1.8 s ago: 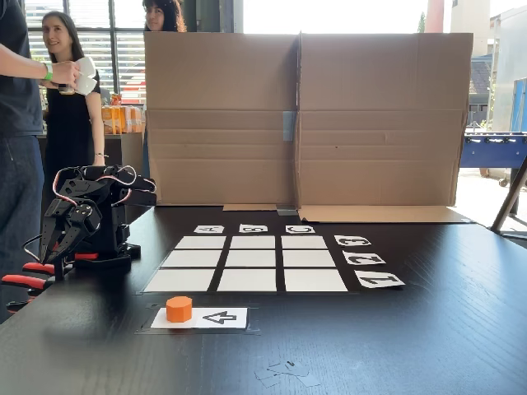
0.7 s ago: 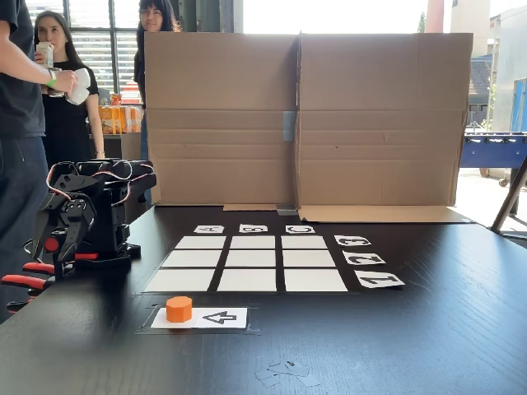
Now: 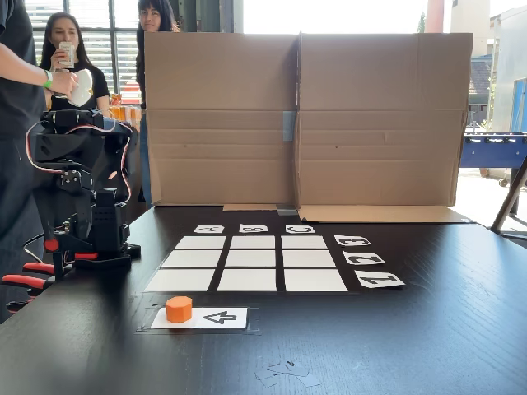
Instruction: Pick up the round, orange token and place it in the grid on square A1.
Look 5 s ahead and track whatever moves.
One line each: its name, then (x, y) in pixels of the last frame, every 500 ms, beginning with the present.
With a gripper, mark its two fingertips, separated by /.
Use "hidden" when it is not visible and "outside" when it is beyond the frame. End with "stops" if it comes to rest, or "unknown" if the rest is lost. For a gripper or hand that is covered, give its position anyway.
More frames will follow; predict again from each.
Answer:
orange token: (179, 309) (179, 309) (179, 309) (179, 309) (179, 309) (178, 310) (174, 310) (170, 287) (163, 265) (152, 252) (146, 245)
black robot gripper: (72, 253)/(80, 251) (100, 263)/(126, 262) (128, 282)/(177, 273) (144, 297)/(194, 285) (156, 310)/(208, 297) (158, 318)/(206, 306) (158, 318)/(192, 312) (155, 295)/(187, 290) (149, 272)/(180, 267) (139, 259)/(167, 254) (134, 252)/(160, 247)

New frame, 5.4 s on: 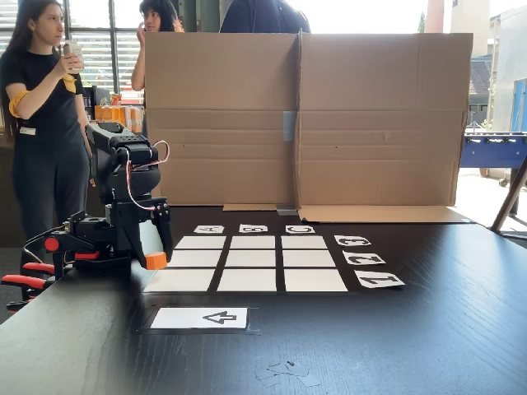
orange token: (156, 261) (164, 274) (169, 274) (174, 273) stops
black robot gripper: (144, 267)/(169, 262) (153, 281)/(177, 274) (158, 282)/(184, 273) (163, 282)/(192, 272) (165, 282)/(201, 269) (150, 256)/(190, 244) (130, 231)/(170, 222) (93, 228)/(123, 223) (72, 256)/(91, 255) (60, 274)/(67, 273) (54, 275)/(59, 275)

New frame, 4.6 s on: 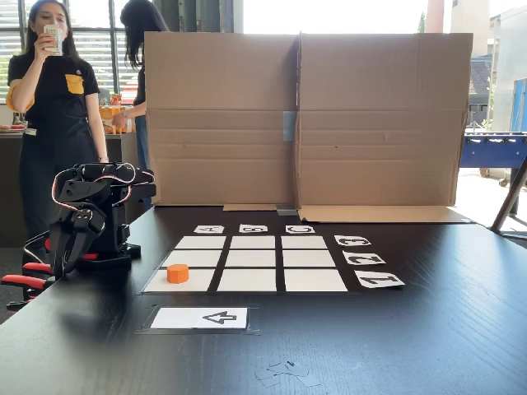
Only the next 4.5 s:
black robot gripper: (57, 277)/(62, 276) (53, 275)/(58, 274) (49, 272)/(54, 272) (48, 271)/(53, 271) stops

